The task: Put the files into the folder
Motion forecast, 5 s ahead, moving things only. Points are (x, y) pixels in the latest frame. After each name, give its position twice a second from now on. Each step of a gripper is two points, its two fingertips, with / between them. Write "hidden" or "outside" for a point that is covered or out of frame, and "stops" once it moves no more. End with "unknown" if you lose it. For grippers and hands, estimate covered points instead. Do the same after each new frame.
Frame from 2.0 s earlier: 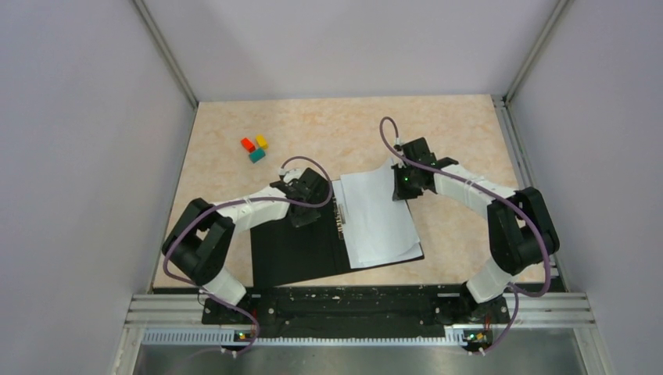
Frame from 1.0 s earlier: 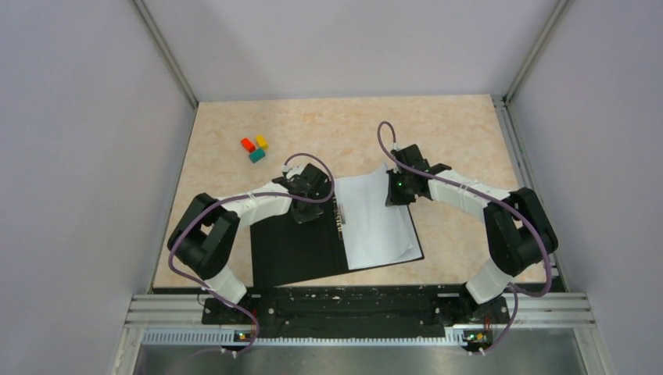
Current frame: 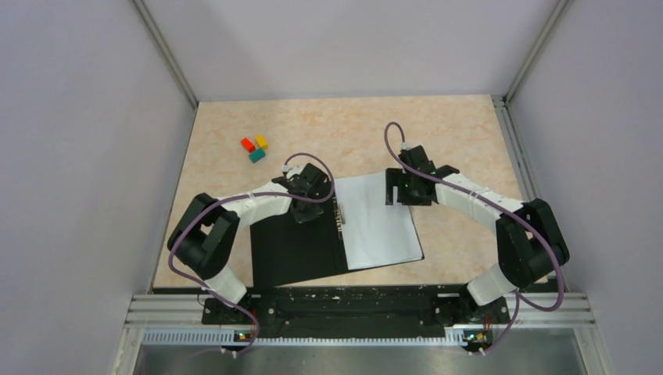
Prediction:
robot's left gripper: (312, 218)/(313, 218) (320, 214)/(320, 214) (327, 214)/(327, 214) (332, 210)/(332, 210) (334, 209)/(334, 209) (334, 209)/(334, 209) (334, 209)/(334, 209) (334, 208)/(334, 208) (305, 210)/(309, 208) (277, 236)/(277, 236) (273, 241)/(273, 241)
robot's right gripper: (387, 202)/(412, 202) (389, 200)/(413, 201) (387, 192)/(412, 194) (383, 193)/(408, 196) (382, 195)/(407, 198) (384, 196)/(408, 198) (383, 196)/(408, 198) (385, 197)/(410, 200) (374, 194)/(397, 193) (349, 211)/(359, 209) (345, 215)/(354, 213)

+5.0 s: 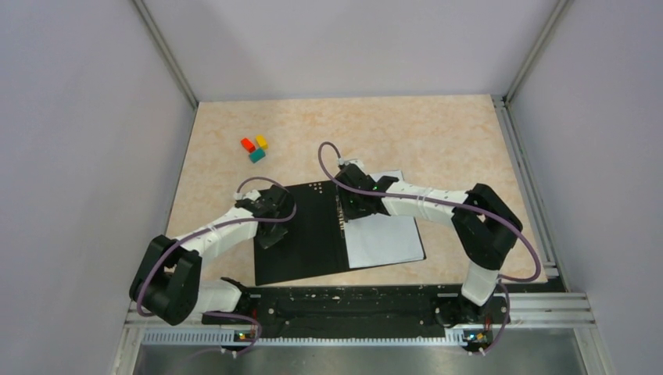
black folder: (336, 225) (336, 225) (336, 225) (336, 225) (336, 225) (336, 215) (336, 209) stops
white paper sheets: (380, 220) (380, 220) (380, 220) (380, 220) (380, 220) (377, 206) (375, 197) stops
robot's left gripper: (273, 241)/(273, 241) (273, 241)/(273, 241) (273, 241)/(273, 241) (274, 241)/(274, 241) (274, 241)/(274, 241) (275, 238)/(275, 238) (275, 226)/(280, 222) (265, 229)/(273, 223) (261, 230)/(269, 224) (254, 239)/(261, 232) (256, 239)/(263, 232)
robot's right gripper: (344, 215)/(353, 213) (343, 215)/(349, 214) (344, 216)/(347, 215) (347, 222)/(348, 222) (347, 223)/(349, 223) (347, 216)/(349, 216) (345, 203)/(347, 203) (345, 204)/(349, 203) (345, 195)/(352, 193) (330, 193)/(334, 190) (333, 197)/(337, 194)

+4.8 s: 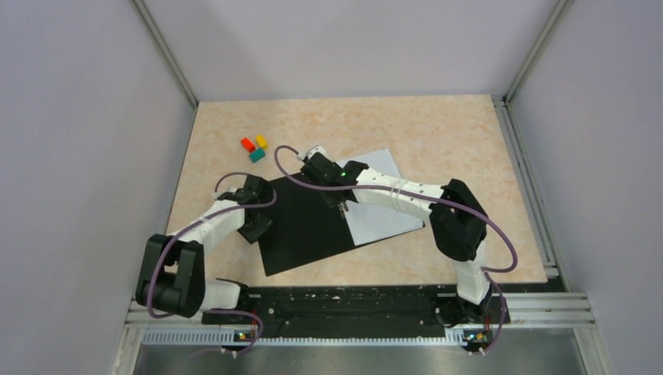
robot's right gripper: (334, 197)/(338, 194) (332, 196)/(335, 194) (334, 199)/(337, 198) (337, 203)/(339, 202) (343, 208)/(344, 207) (351, 217)/(351, 217) (347, 210)/(349, 209) (331, 184)/(337, 180) (334, 197)/(338, 194) stops

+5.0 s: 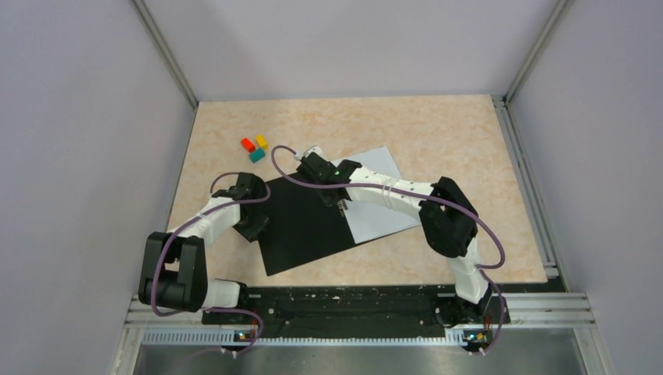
robot's right gripper: (333, 196)/(335, 194) (336, 199)/(337, 197) (339, 204)/(341, 204) stops

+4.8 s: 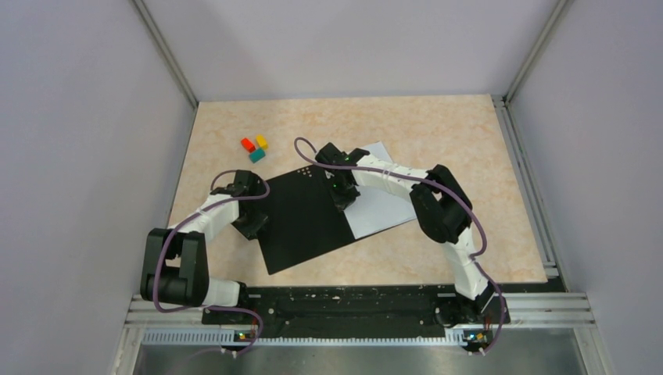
robot's right gripper: (341, 209)/(342, 209) (341, 208)/(342, 207) (340, 204)/(342, 203) (336, 193)/(339, 192) (335, 190)/(339, 188) (331, 194)/(334, 193) (336, 194)/(336, 193) (342, 203)/(343, 203) (356, 213)/(356, 213) (338, 192)/(342, 190) (340, 188)/(346, 185)

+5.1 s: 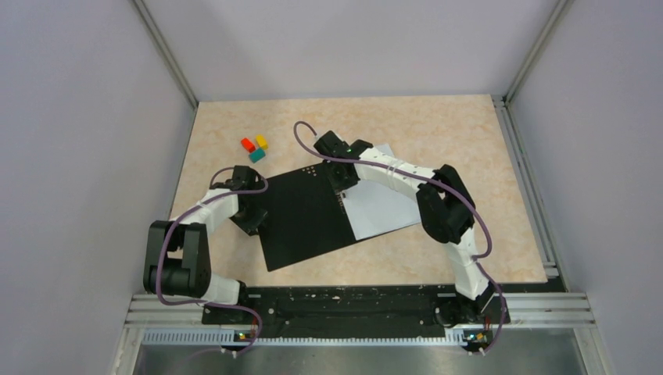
black folder: (336, 204) (337, 204) (355, 199) stops
white paper sheets: (374, 192) (376, 192) (396, 187) stops
robot's left gripper: (257, 233)/(262, 227) (257, 233)/(263, 227) (257, 232)/(262, 227) (262, 227)/(272, 217) (274, 215)/(284, 205) (275, 215)/(285, 204) (274, 215)/(285, 205) (273, 217)/(284, 206) (273, 217)/(284, 208) stops
robot's right gripper: (339, 190)/(344, 187) (346, 194)/(362, 189) (382, 168)/(404, 171) (409, 157)/(432, 165) (407, 170)/(430, 179) (401, 172)/(425, 179) (394, 178)/(419, 182) (401, 182)/(427, 185) (397, 178)/(423, 180) (399, 178)/(425, 180) (402, 176)/(428, 178)

